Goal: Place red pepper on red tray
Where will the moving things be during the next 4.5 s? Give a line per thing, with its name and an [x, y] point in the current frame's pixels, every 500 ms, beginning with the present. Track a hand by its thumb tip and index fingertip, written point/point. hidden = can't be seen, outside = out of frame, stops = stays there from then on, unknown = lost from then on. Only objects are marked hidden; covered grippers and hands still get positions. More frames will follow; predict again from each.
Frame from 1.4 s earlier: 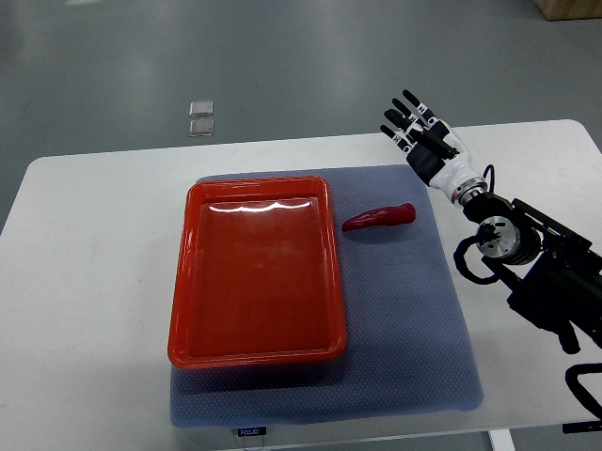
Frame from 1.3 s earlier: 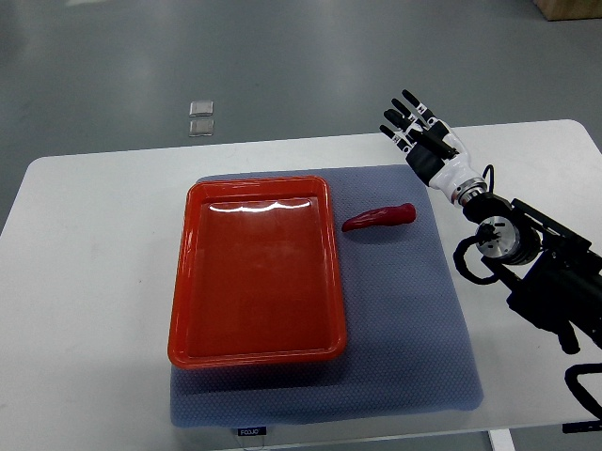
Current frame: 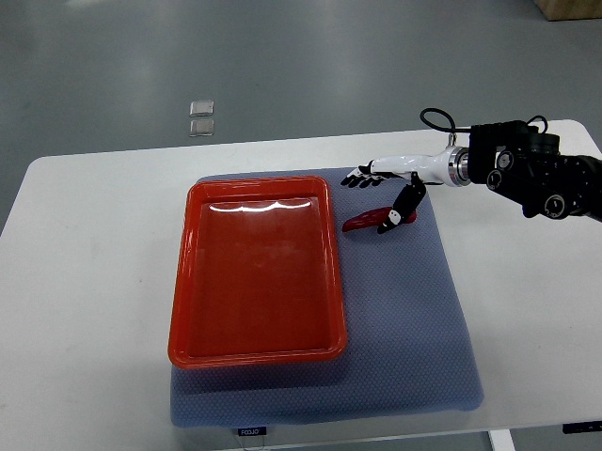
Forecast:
red pepper: [380, 217] [383, 220] [386, 222] [351, 214] [306, 204] [272, 201] [277, 230] [284, 251] stops
black and white robot hand: [380, 231]/[342, 184] [387, 232]/[357, 199] [394, 232]/[372, 214] [360, 224]/[339, 208] [317, 213]/[295, 197] [284, 211]/[261, 195] [288, 239]/[265, 222] [289, 262]/[255, 227] [277, 165]/[273, 139] [271, 108]/[284, 86]

